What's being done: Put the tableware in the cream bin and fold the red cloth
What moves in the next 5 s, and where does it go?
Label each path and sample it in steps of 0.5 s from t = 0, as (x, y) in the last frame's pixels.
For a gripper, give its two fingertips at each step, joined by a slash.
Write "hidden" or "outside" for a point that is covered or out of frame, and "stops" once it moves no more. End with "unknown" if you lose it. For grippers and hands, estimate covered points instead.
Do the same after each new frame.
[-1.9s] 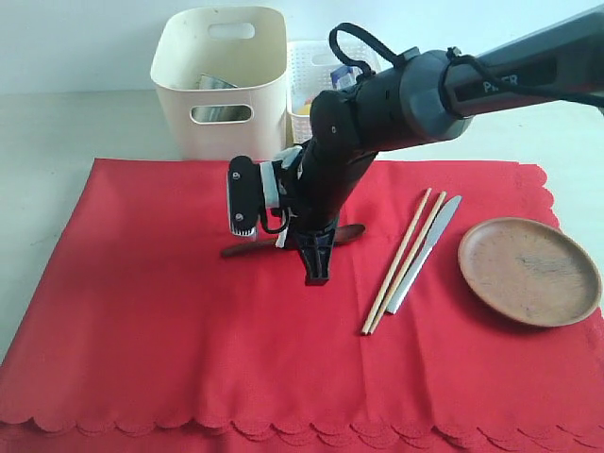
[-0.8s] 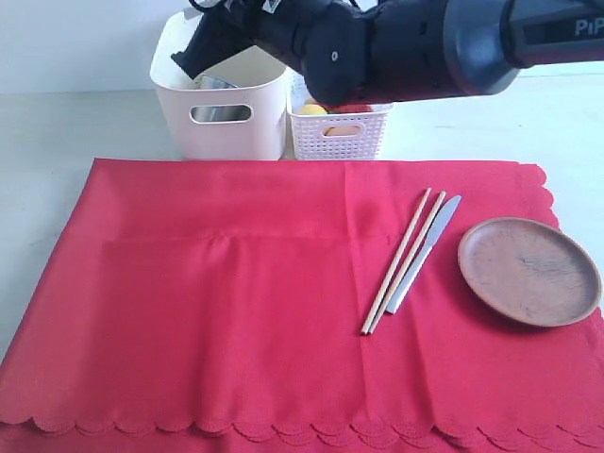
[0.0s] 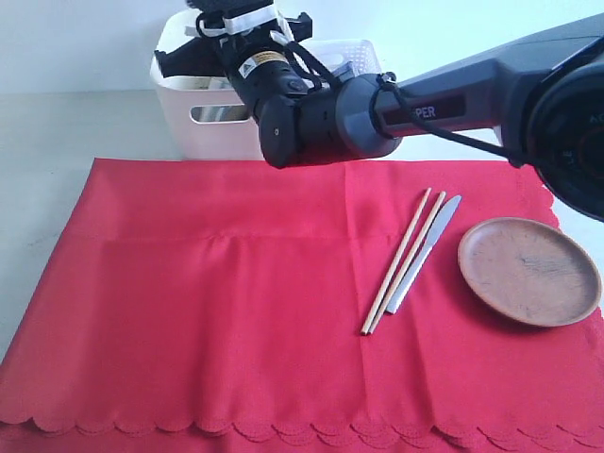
dark wooden spoon: hidden (184, 87) (191, 96) stops
brown wooden plate: (529, 272) (529, 272) (529, 272) (529, 272) (529, 272) (529, 272) (529, 272) (529, 272) (529, 272) (529, 272) (513, 266)
robot's right gripper: (210, 8)/(215, 7) (192, 14)/(238, 5) (159, 54)/(195, 38) (234, 34)/(234, 34) (405, 62)/(405, 61) (514, 111)/(515, 111) (547, 168)/(548, 168) (553, 231)/(553, 231) (583, 235)/(599, 236) (563, 236)/outside (548, 250)/(562, 252)

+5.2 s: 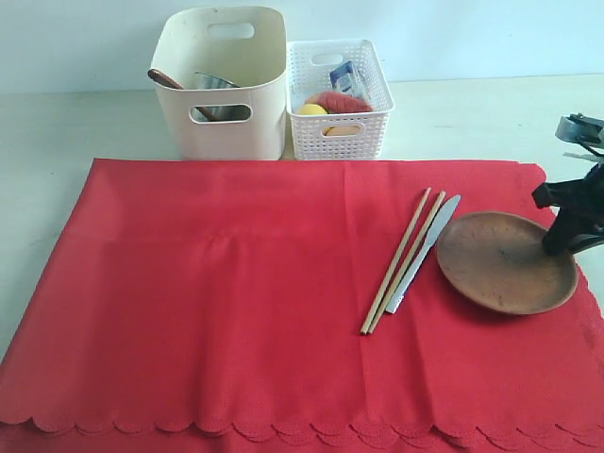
brown wooden plate: (507, 263) (517, 240) (478, 164) (386, 75) (307, 38) (265, 36) (231, 39) (228, 59) (230, 82) (229, 93) (229, 93)
robot's right gripper: (550, 247)/(562, 248) (570, 205)/(576, 206) (539, 136)/(544, 137) (450, 44)/(454, 47) outside (327, 2)/(331, 4) (282, 17)/(286, 19) (285, 21)/(294, 27) (264, 36)/(295, 42) (342, 66)/(354, 63) (395, 82)/(395, 82)

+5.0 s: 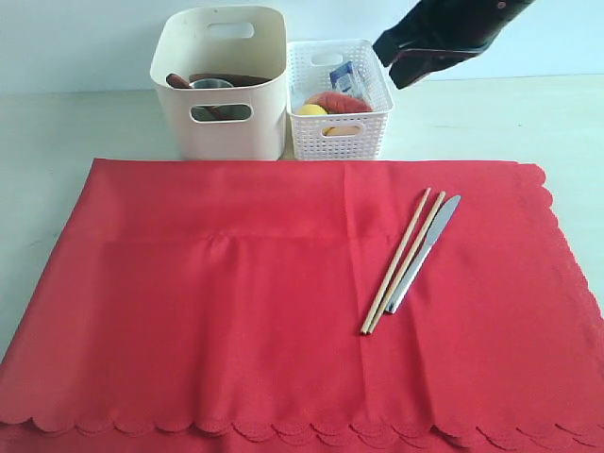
wooden chopstick: (396, 260) (396, 260) (396, 260) (396, 260) (396, 260) (395, 259) (393, 257) (390, 255) (380, 250) (379, 245) (379, 245)
wooden chopstick: (407, 262) (407, 262) (407, 262) (407, 262) (407, 262) (405, 261) (402, 258) (399, 255) (393, 249) (395, 243) (391, 237)
robot's right gripper: (395, 82)/(395, 82) (416, 170)/(416, 170) (404, 253)/(403, 241) (407, 275)/(400, 234) (405, 261)/(395, 215) (418, 269)/(401, 225) (408, 261)/(391, 218) (405, 265)/(389, 221) (396, 263)/(386, 230) (390, 248)/(389, 243) (389, 228)/(388, 224)

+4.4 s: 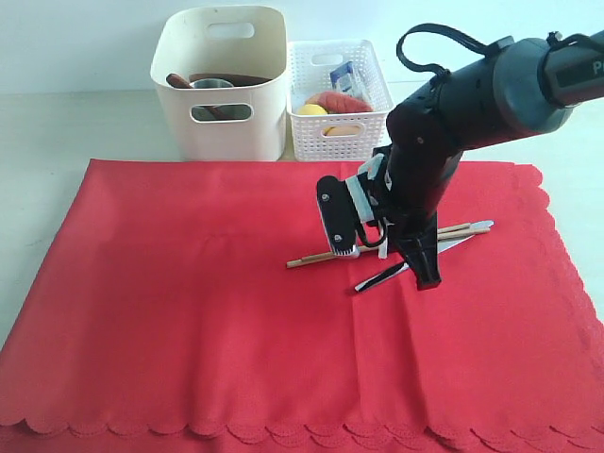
wooden chopstick: (378, 245) (379, 245) (379, 245) (380, 244) (381, 244) (382, 244) (386, 218) (364, 177) (293, 142) (199, 101) (142, 74)
wooden chopstick: (395, 244) (392, 238) (388, 231) (387, 230) (388, 237) (389, 244) (391, 219) (368, 177) (298, 142) (203, 102) (145, 75)
robot's right gripper: (390, 248)/(389, 243) (391, 240)/(389, 236) (383, 197)/(382, 192) (382, 242)/(381, 238) (385, 261)/(378, 237) (387, 257)/(383, 245) (391, 232)/(389, 226) (368, 185)/(368, 180) (300, 146)/(300, 140) (210, 120)/(208, 113) (132, 27)/(132, 19)

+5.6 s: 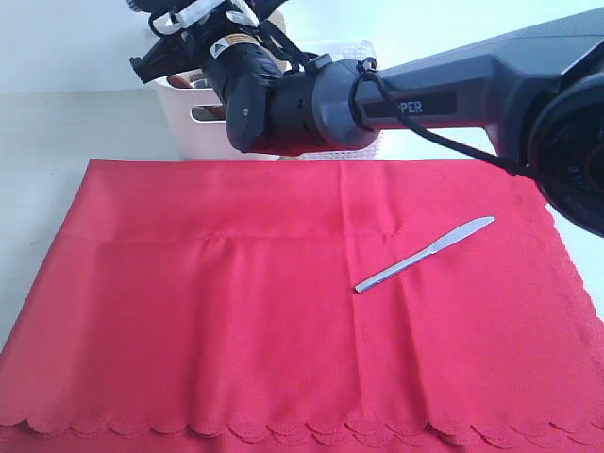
robot's right gripper: outside (191, 8)/outside outside outside outside (394, 117)/(395, 117) (407, 162)/(407, 162) (400, 166)/(400, 166) (448, 213)/(448, 213) (428, 274)/(429, 251) (415, 279)/(410, 242)

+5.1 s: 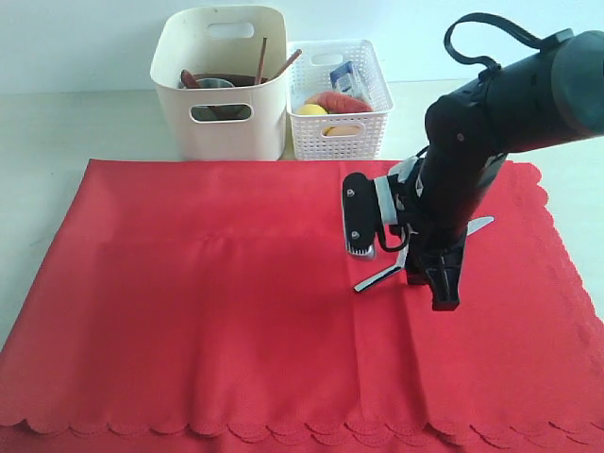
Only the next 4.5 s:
silver table knife: (425, 253) (425, 253) (425, 252) (425, 252) (442, 262) (451, 267) (451, 268) (451, 264) (463, 276) (403, 247)
robot's right gripper: (415, 282)/(409, 246) (411, 277)/(405, 254) (410, 268)/(409, 265) (416, 282)/(408, 255) (430, 279)/(427, 272) (422, 267)/(422, 266) (451, 278)/(444, 255) (461, 294)/(451, 259) (466, 285)/(462, 276) (420, 220)/(419, 218)

